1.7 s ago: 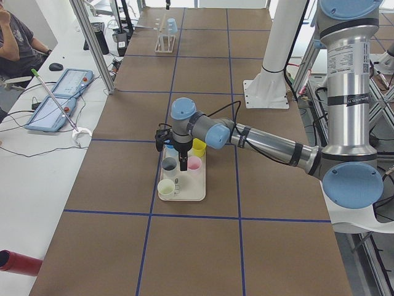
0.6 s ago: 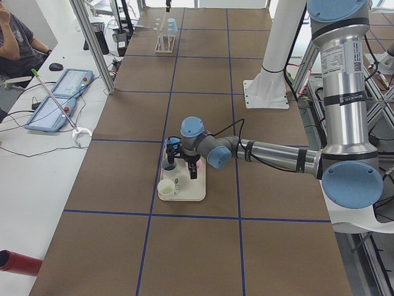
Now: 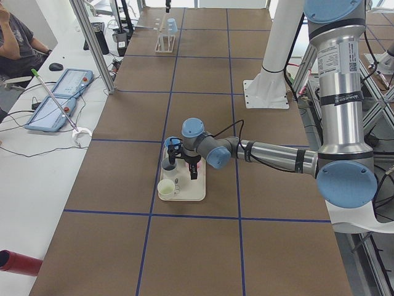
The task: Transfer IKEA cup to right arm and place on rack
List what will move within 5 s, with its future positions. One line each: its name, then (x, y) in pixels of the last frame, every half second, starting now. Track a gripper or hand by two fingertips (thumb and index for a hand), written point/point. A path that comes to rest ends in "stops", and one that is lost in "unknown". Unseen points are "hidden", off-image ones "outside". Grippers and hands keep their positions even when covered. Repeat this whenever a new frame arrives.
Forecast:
pink cup: (194, 165) (194, 165) (194, 165) (193, 167) (191, 169) (190, 172) (180, 168) (156, 152) (134, 135) (130, 111) (138, 87)
hand on the left: (3, 9)/(1, 4) (3, 9)/(1, 4) (3, 9)/(1, 4) (3, 9)/(1, 4) (3, 9)/(1, 4) (3, 9)/(1, 4) (8, 13)/(7, 10) (21, 24)/(23, 24) (33, 34)/(37, 37) outside outside
robot's left gripper: (193, 178)/(191, 163) (193, 180)/(192, 167) (192, 178)/(192, 167) (191, 173)/(191, 170) (192, 169)/(192, 168) (195, 173)/(195, 172) (184, 180)/(184, 179) (159, 159)/(159, 158) (132, 137)/(132, 136) (129, 113)/(129, 112) (142, 93)/(142, 93)
robot's right gripper: (168, 14)/(169, 10) (168, 14)/(169, 10) (168, 14)/(169, 10) (168, 14)/(169, 10) (168, 14)/(169, 10) (168, 14)/(169, 10) (168, 15)/(170, 11) (169, 14)/(170, 10) (166, 14)/(167, 9) (159, 12)/(163, 10) (160, 14)/(165, 16)

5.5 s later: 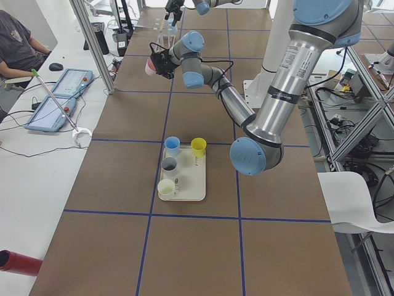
pink cup: (152, 66) (164, 54) (176, 42) (186, 34) (192, 30) (198, 27) (201, 27) (203, 27) (205, 27) stops
hand on the right: (49, 51)/(52, 53) (33, 37)/(33, 37) (18, 22)/(13, 21) (9, 15)/(3, 13) (9, 15)/(3, 13) (9, 16)/(3, 14) (19, 25)/(14, 25) (29, 34)/(27, 37) (39, 43)/(39, 49) (45, 52)/(46, 56) (47, 54)/(48, 57)
robot's left gripper: (156, 74)/(156, 73) (171, 57)/(171, 57) (178, 45)/(178, 44) (195, 41)/(194, 40) (204, 32)/(203, 31) (203, 34)/(203, 33) (206, 37)/(206, 37) (209, 35)/(208, 35) stops
robot's right gripper: (166, 20)/(172, 26) (173, 23)/(179, 32) (180, 21)/(185, 32) (190, 21)/(194, 33) (200, 20)/(203, 34) (204, 15)/(205, 30) (205, 13)/(207, 30) stops

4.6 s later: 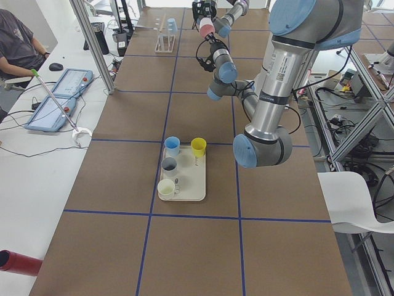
pink cup: (206, 27) (207, 27) (207, 27) (207, 27) (207, 27) (207, 27) (208, 27) (208, 27) (208, 27) (199, 26) (189, 26)
robot's left gripper: (211, 35)/(211, 34) (212, 35)/(211, 34) (212, 35)/(211, 34) (212, 34)/(212, 34) (212, 35)/(212, 35) (213, 35)/(212, 35) (213, 35)/(212, 35) (215, 38)/(210, 34) (218, 43)/(207, 33) (215, 41)/(204, 30) (210, 46)/(204, 31)
robot's right gripper: (206, 16)/(208, 32) (206, 16)/(208, 33) (206, 16)/(207, 33) (205, 17)/(207, 33) (204, 18)/(206, 32) (204, 18)/(206, 33) (204, 19)/(206, 32) (204, 20)/(206, 32) (204, 20)/(205, 31) (200, 17)/(201, 29) (191, 18)/(192, 28)

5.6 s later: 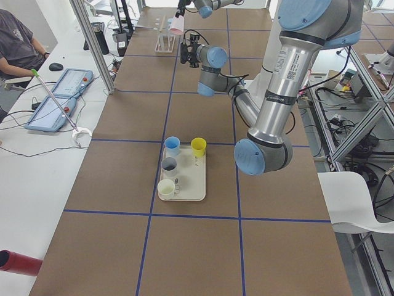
pink cup: (177, 25) (170, 20) (170, 16) (171, 13) (173, 15) (173, 16) (171, 17) stops
robot's left gripper: (189, 58)/(189, 40) (173, 76)/(175, 58) (169, 96)/(172, 79) (168, 115)/(172, 99) (167, 121)/(172, 105) stops
robot's right gripper: (177, 19)/(177, 25) (168, 15)/(168, 17) (167, 15)/(167, 13) (171, 12)/(171, 8) (174, 14)/(174, 10) (173, 16)/(172, 12) (170, 16)/(169, 12) (167, 16)/(166, 12) (168, 17)/(167, 13) stops

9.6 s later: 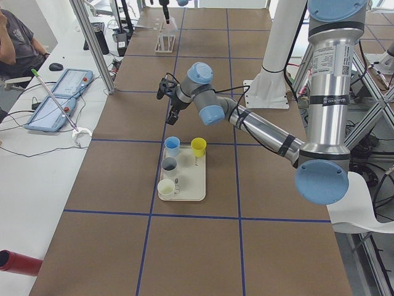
robot's left gripper: (168, 122)/(172, 106) (168, 122)/(172, 106) (168, 122)/(172, 106) (168, 122)/(172, 106) (168, 122)/(172, 106) (168, 122)/(172, 106) (168, 123)/(172, 107) (169, 126)/(174, 110) (176, 143)/(180, 127) (182, 152)/(184, 136) (191, 150)/(190, 134)
robot's right gripper: (169, 24)/(168, 20) (170, 24)/(168, 20) (170, 25)/(169, 21) (170, 25)/(169, 21) (170, 25)/(169, 21) (170, 25)/(169, 21) (170, 24)/(168, 19) (165, 18)/(164, 13) (164, 13)/(162, 8) (164, 10)/(164, 5) (167, 12)/(168, 7)

